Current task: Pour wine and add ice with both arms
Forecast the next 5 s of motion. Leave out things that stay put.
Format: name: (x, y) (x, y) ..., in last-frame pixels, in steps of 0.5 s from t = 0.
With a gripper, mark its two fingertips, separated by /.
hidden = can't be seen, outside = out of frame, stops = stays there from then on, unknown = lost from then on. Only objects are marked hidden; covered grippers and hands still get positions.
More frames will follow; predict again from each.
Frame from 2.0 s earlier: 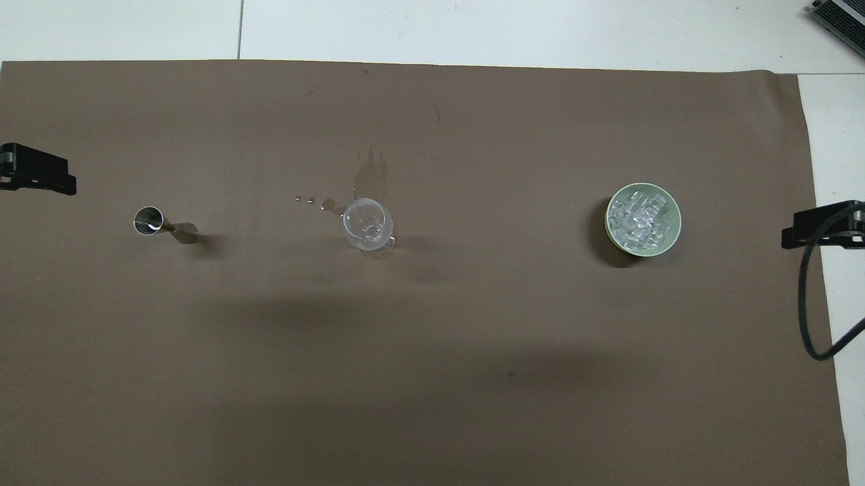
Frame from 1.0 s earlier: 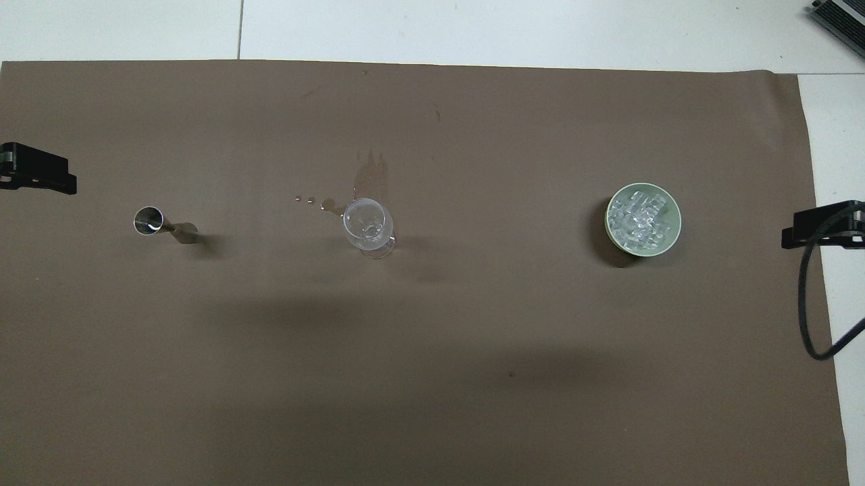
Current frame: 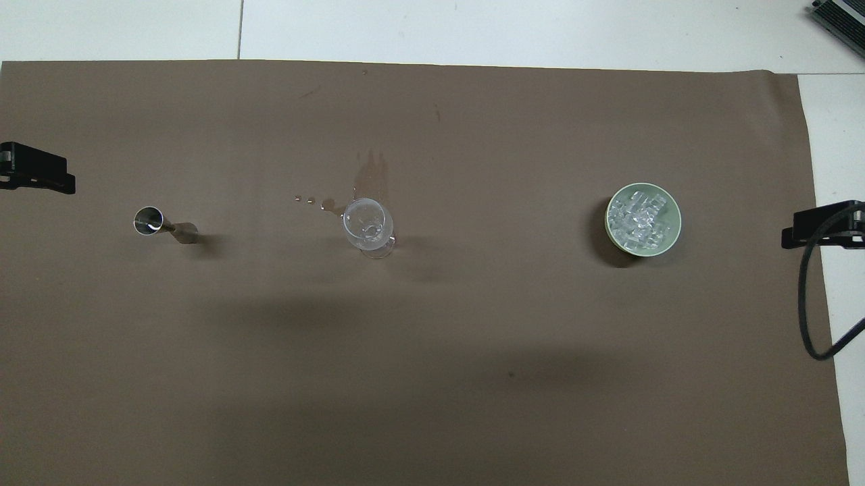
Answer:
robot's left gripper: (70, 184)/outside (68, 195)/outside (56, 207)/outside (40, 223)/outside (42, 231)/(18, 190) (44, 246)/(43, 196) (83, 252)/(86, 203) (121, 256)/(126, 210) (141, 254)/(145, 211) (154, 250)/(157, 208) (168, 247)/(170, 216)

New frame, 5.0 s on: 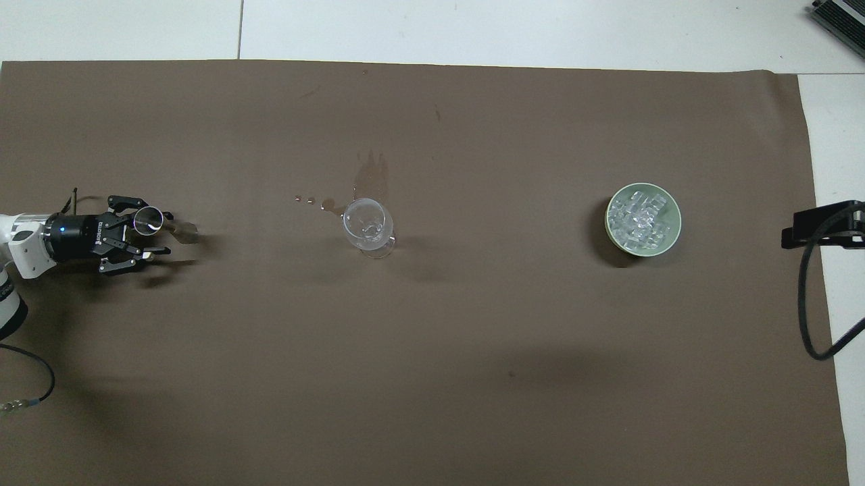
metal jigger: (164, 225) (164, 225) (164, 225) (164, 225) (164, 225) (162, 226) (162, 216) (167, 205) (207, 201) (278, 191) (285, 199)
robot's left gripper: (168, 247)/(171, 216) (175, 242)/(177, 214) (171, 239)/(172, 217) (171, 237)/(172, 218) (173, 236)/(173, 218) (174, 233)/(174, 221) (174, 223)/(175, 210) (199, 211)/(201, 196) (255, 206)/(258, 192) (289, 201)/(292, 186) (291, 210)/(293, 195)
robot's right gripper: outside/(788, 240) outside/(788, 240) outside/(788, 240) outside/(788, 240) outside/(788, 240) outside/(788, 240) outside/(805, 239) outside/(802, 239) outside/(802, 239) outside/(800, 239) (843, 239)/(768, 234)

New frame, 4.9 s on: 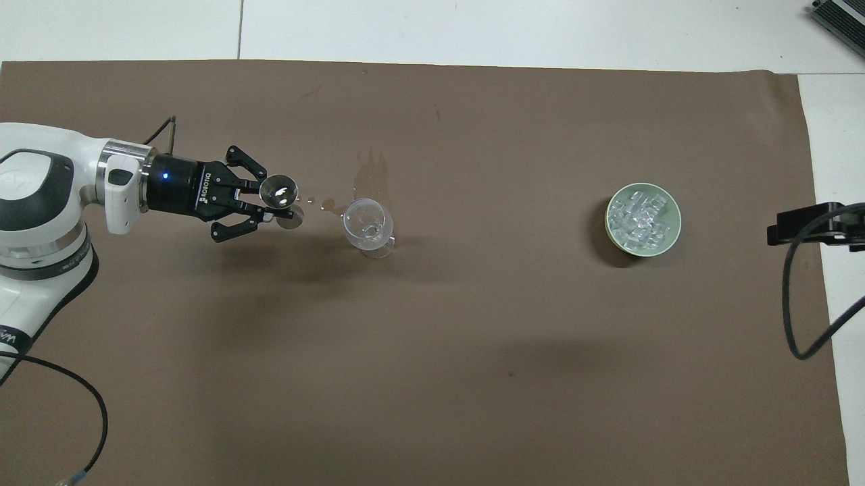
metal jigger: (283, 200) (300, 196) (315, 193) (308, 199) (304, 203) (317, 206) (326, 205) (334, 206) stops
robot's left gripper: (290, 210)/(292, 195) (308, 206)/(309, 191) (320, 205)/(321, 190) (311, 209)/(312, 195) (308, 212)/(308, 198) (318, 216)/(318, 202) (327, 215)/(327, 201) (328, 218)/(328, 204) (323, 217)/(323, 203) stops
robot's right gripper: (848, 241)/(772, 236) (813, 232)/(744, 230) (767, 223)/(704, 226) (780, 223)/(715, 226) (829, 239)/(757, 238) (837, 245)/(764, 242) stops

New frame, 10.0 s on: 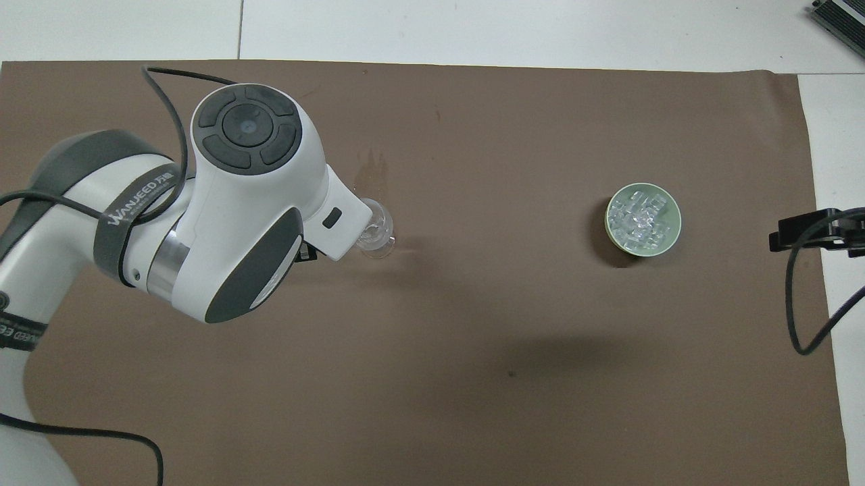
metal jigger: hidden hidden hidden (177, 181) (127, 212) (123, 229) (133, 240) stops
robot's left gripper: (303, 221)/(301, 207) (300, 216)/(297, 202) (223, 196)/(222, 183) (150, 194)/(152, 181) (132, 226)/(134, 214) (142, 243)/(143, 231) (151, 248)/(152, 237) stops
robot's right gripper: (848, 248)/(775, 243) (849, 241)/(776, 236) (848, 242)/(775, 236) (798, 237)/(731, 237) (727, 214)/(673, 228) (701, 214)/(652, 229) (680, 219)/(635, 236) (664, 221)/(629, 234) (657, 219)/(627, 229) (651, 220)/(629, 227) (647, 220)/(633, 224)

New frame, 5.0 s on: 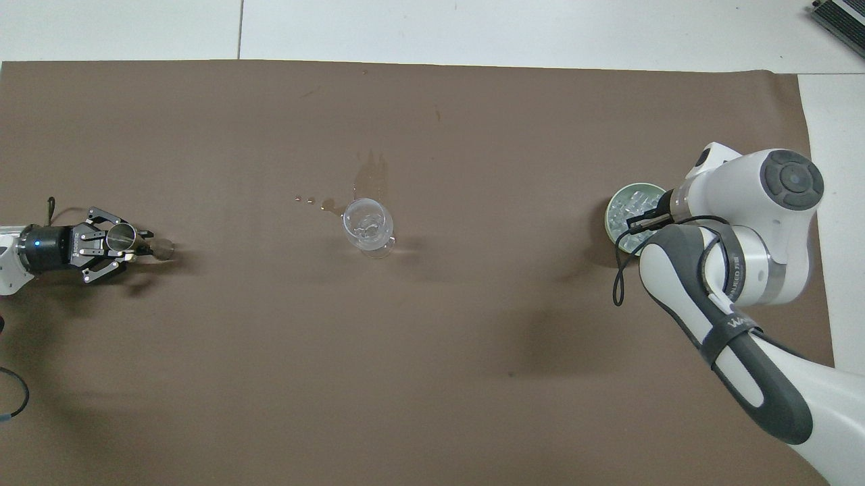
robot's left gripper: (149, 250)/(149, 233) (134, 258)/(135, 226) (84, 257)/(85, 224) (82, 231)/(86, 198) (154, 202)/(137, 179) (128, 193)/(76, 189) (116, 193)/(48, 197) (96, 198)/(22, 202) (77, 200)/outside (88, 202)/(10, 198) (96, 202)/(19, 197)
robot's right gripper: (647, 220)/(633, 224) (650, 216)/(639, 218) (664, 208)/(652, 211) (661, 194)/(648, 196) (624, 193)/(610, 194) (540, 212)/(525, 212) (510, 214)/(495, 214) (440, 199)/(424, 198) (395, 187)/(379, 186) (367, 203)/(352, 203) (367, 201)/(352, 201)

